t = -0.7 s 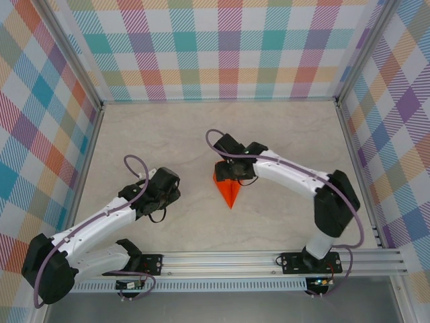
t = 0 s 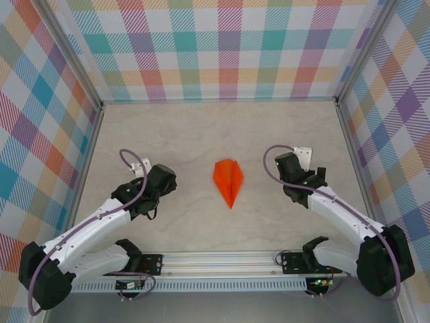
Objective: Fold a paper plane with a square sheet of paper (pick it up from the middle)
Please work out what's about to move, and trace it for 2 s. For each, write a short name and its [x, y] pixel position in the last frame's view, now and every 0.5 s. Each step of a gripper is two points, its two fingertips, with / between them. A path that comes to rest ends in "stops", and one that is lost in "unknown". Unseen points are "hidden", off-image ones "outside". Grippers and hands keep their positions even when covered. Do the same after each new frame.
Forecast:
robot's left gripper: [142, 186]/[166, 177] [119, 180]/[144, 171] [121, 169]/[145, 161] [130, 163]/[153, 159] [131, 162]/[154, 158]
robot's right gripper: [291, 166]/[317, 169] [283, 163]/[307, 163] [283, 158]/[305, 158] stops

